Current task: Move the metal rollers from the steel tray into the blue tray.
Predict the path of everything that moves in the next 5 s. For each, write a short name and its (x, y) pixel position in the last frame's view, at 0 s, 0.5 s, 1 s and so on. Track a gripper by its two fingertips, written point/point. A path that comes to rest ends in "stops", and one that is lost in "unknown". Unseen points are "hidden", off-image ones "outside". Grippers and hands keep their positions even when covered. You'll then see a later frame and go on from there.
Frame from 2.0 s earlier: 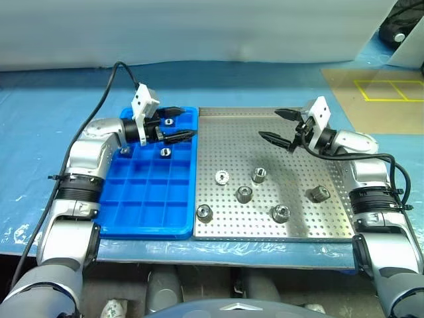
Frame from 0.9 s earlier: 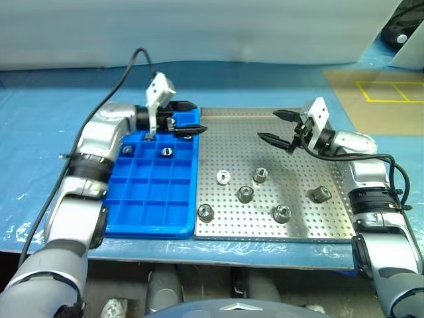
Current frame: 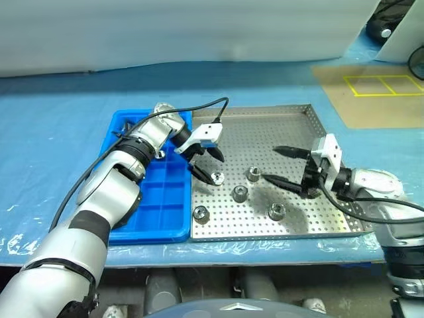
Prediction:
metal roller: (217, 178) (217, 178) (216, 179) (212, 178) (210, 171) (207, 155) (194, 140) (162, 153) (131, 165) (108, 174) (131, 178)
metal roller: (240, 193) (239, 193) (238, 193) (236, 193) (235, 192) (236, 193) (237, 193) (244, 195) (251, 197) (258, 199) (256, 197)
metal roller: (201, 215) (201, 214) (200, 215) (198, 215) (197, 215) (198, 215) (198, 215) (204, 214) (210, 214) (216, 213) (213, 212)
metal roller: (254, 174) (253, 173) (253, 173) (249, 173) (248, 172) (249, 173) (250, 173) (258, 176) (266, 179) (274, 182) (271, 180)
left gripper: (224, 161)/(216, 185) (224, 166)/(214, 190) (226, 173)/(215, 196) (223, 176)/(213, 196) (220, 170)/(215, 184) (218, 151)/(214, 165) (205, 134)/(204, 148) (173, 145)/(175, 158) (141, 155)/(146, 169) (117, 163)/(125, 176) (128, 162)/(138, 182)
right gripper: (272, 148)/(262, 176) (267, 159)/(262, 191) (267, 160)/(259, 189) (270, 159)/(261, 188) (267, 156)/(258, 186) (259, 154)/(252, 183) (252, 150)/(245, 178) (227, 147)/(226, 177) (203, 145)/(207, 176) (184, 144)/(191, 175) (189, 145)/(197, 176)

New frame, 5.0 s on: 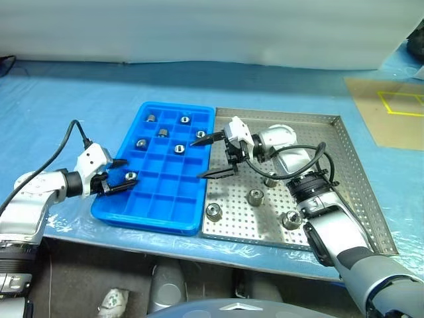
metal roller: (131, 178) (127, 182) hidden hidden (100, 200) (100, 200) (101, 201) (101, 201) (101, 201) hidden (113, 191)
metal roller: (256, 197) (256, 197) (247, 195) (235, 191) (233, 191) (233, 191) (233, 191) (234, 191) (233, 189) (216, 159) (169, 160)
metal roller: (213, 212) (214, 212) (207, 213) (197, 213) (196, 215) (196, 215) (196, 215) (197, 215) (197, 215) (197, 215) (205, 214)
metal roller: (271, 180) (272, 180) (262, 177) (248, 172) (246, 171) (246, 171) (246, 171) (246, 171) (246, 171) (247, 172) (260, 176)
metal roller: hidden hidden (323, 197) (307, 184) (306, 183) (306, 183) (305, 183) (306, 183) (306, 183) (306, 185) (314, 191)
left gripper: (128, 162)/(138, 182) (144, 146)/(150, 170) (209, 141)/(211, 164) (239, 166)/(231, 189) (241, 181)/(230, 203) (244, 182)/(236, 204) (246, 182)/(238, 204) (242, 187)/(236, 202) (242, 186)/(237, 199) (224, 154)/(221, 168) (176, 154)/(177, 167)
right gripper: (189, 145)/(197, 176) (197, 140)/(202, 172) (245, 138)/(239, 166) (293, 150)/(276, 174) (296, 152)/(279, 176) (296, 153)/(279, 177) (297, 154)/(279, 178) (296, 151)/(278, 175) (295, 150)/(276, 175) (264, 134)/(252, 161) (207, 133)/(206, 164)

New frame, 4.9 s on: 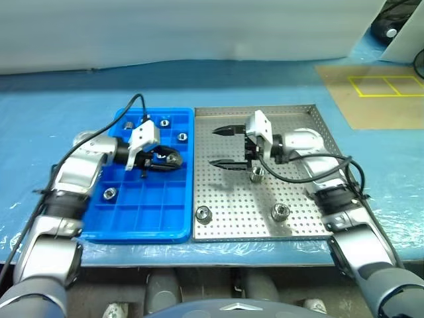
metal roller: (110, 193) (125, 183) (124, 182) (122, 184) (121, 184) (107, 193) (104, 196) hidden hidden hidden hidden
metal roller: (174, 160) (150, 159) (142, 159) (148, 162) hidden (135, 173) (132, 175) (132, 176) hidden hidden hidden
metal roller: (203, 215) (213, 213) (212, 212) (211, 213) (210, 212) (200, 213) (197, 213) (196, 213) stops
metal roller: (257, 175) (270, 180) (268, 178) (267, 178) (265, 177) (252, 173) (249, 172) (248, 172) stops
left gripper: (180, 154)/(181, 167) (158, 154)/(159, 166) (147, 152)/(152, 164) (154, 146)/(163, 167) (190, 148)/(193, 170) (202, 169)/(191, 190) (200, 196)/(181, 218) (206, 205)/(187, 227) (207, 204)/(187, 223) (210, 201)/(191, 221) (215, 193)/(208, 216)
right gripper: (212, 132)/(209, 162) (187, 137)/(191, 169) (193, 139)/(198, 170) (203, 136)/(205, 167) (224, 134)/(221, 163) (258, 146)/(248, 174) (258, 156)/(247, 183) (253, 161)/(241, 188) stops

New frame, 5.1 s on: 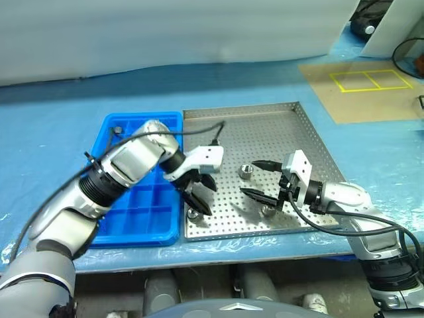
metal roller: hidden hidden hidden hidden hidden hidden (105, 194) (116, 187) hidden hidden hidden
metal roller: hidden hidden hidden hidden hidden hidden (134, 174) (145, 168) (153, 165) stops
metal roller: (194, 215) (197, 215) (197, 215) (198, 211) (199, 209) (212, 185) (192, 159) (173, 165) (160, 169) (169, 161) (171, 163)
metal roller: (246, 172) (248, 172) (248, 172) (246, 172) (246, 172) (250, 173) (254, 174) (263, 178) (269, 180) (268, 179) (266, 178)
metal roller: hidden hidden hidden hidden hidden (306, 189) (312, 191) (327, 198) (334, 203) (333, 201) (331, 200)
left gripper: (216, 191)/(211, 215) (195, 199)/(189, 223) (199, 204)/(195, 222) (201, 206)/(196, 219) (202, 205)/(197, 217) (214, 176)/(209, 190) (193, 152)/(192, 166) (175, 157)/(174, 172) (161, 161)/(162, 176) (169, 154)/(172, 167) (171, 156)/(172, 170)
right gripper: (251, 162)/(240, 189) (248, 165)/(237, 191) (246, 164)/(235, 191) (246, 163)/(235, 189) (246, 162)/(235, 187) (237, 146)/(227, 174) (215, 134)/(212, 165) (183, 136)/(185, 169) (173, 138)/(176, 171) (184, 138)/(186, 170) (189, 138)/(191, 170)

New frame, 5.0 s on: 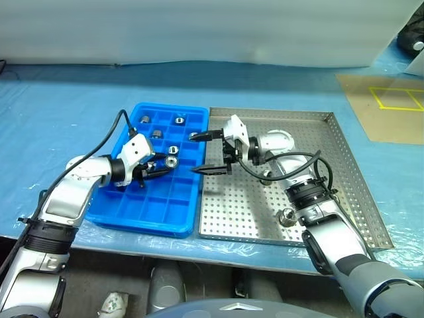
metal roller: (150, 166) (149, 166) (149, 166) (148, 167) (146, 168) (144, 170) hidden hidden hidden hidden (134, 173)
metal roller: (171, 163) (175, 182) (167, 184) (162, 184) (160, 188) (158, 193) (151, 196) stops
metal roller: (266, 178) (266, 178) (267, 178) (265, 177) (264, 177) (263, 176) (255, 174) (250, 172) (240, 164) (224, 152) (209, 139)
left gripper: (171, 156)/(172, 170) (175, 174)/(176, 189) (168, 178)/(167, 193) (176, 166)/(177, 183) (194, 155)/(196, 176) (211, 145)/(215, 169) (216, 149)/(219, 173) (215, 156)/(217, 180) (207, 153)/(209, 176) (193, 144)/(197, 168) (180, 136)/(185, 159)
right gripper: (189, 138)/(191, 170) (192, 142)/(193, 173) (197, 144)/(197, 174) (211, 141)/(209, 170) (229, 137)/(224, 164) (247, 133)/(238, 159) (255, 144)/(244, 167) (253, 153)/(242, 173) (239, 152)/(230, 171) (221, 142)/(215, 159) (204, 132)/(200, 147)

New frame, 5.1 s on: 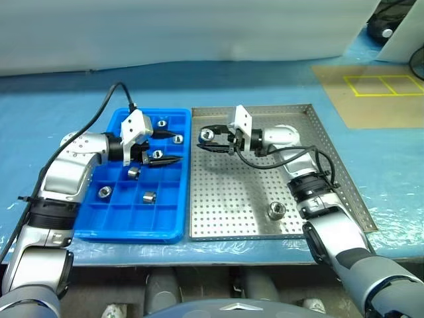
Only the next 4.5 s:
metal roller: (105, 192) (117, 183) (119, 182) hidden (99, 197) (98, 199) (96, 200) stops
metal roller: (134, 173) (147, 166) (148, 165) hidden hidden hidden hidden hidden hidden hidden
metal roller: (149, 197) (161, 192) (161, 191) (161, 191) hidden hidden hidden hidden hidden (141, 202)
metal roller: (206, 136) (184, 143) (185, 171) (185, 171) (176, 171) (168, 173) (167, 173) stops
metal roller: hidden (330, 200) (329, 199) (328, 199) (312, 189) (298, 182) (291, 181) (284, 181) (276, 176) (266, 172)
left gripper: (178, 134)/(182, 158) (141, 144)/(154, 166) (147, 145)/(160, 168) (184, 145)/(193, 169) (236, 148)/(239, 173) (253, 152)/(254, 178) (249, 153)/(250, 180) (245, 155)/(246, 181) (242, 155)/(243, 180) (240, 154)/(241, 180)
right gripper: (200, 130)/(197, 145) (178, 138)/(175, 153) (176, 149)/(175, 173) (226, 134)/(220, 155) (295, 144)/(281, 162) (314, 161)/(298, 177) (305, 168)/(290, 182) (295, 174)/(282, 187) (280, 172)/(270, 183) (264, 167)/(254, 178)

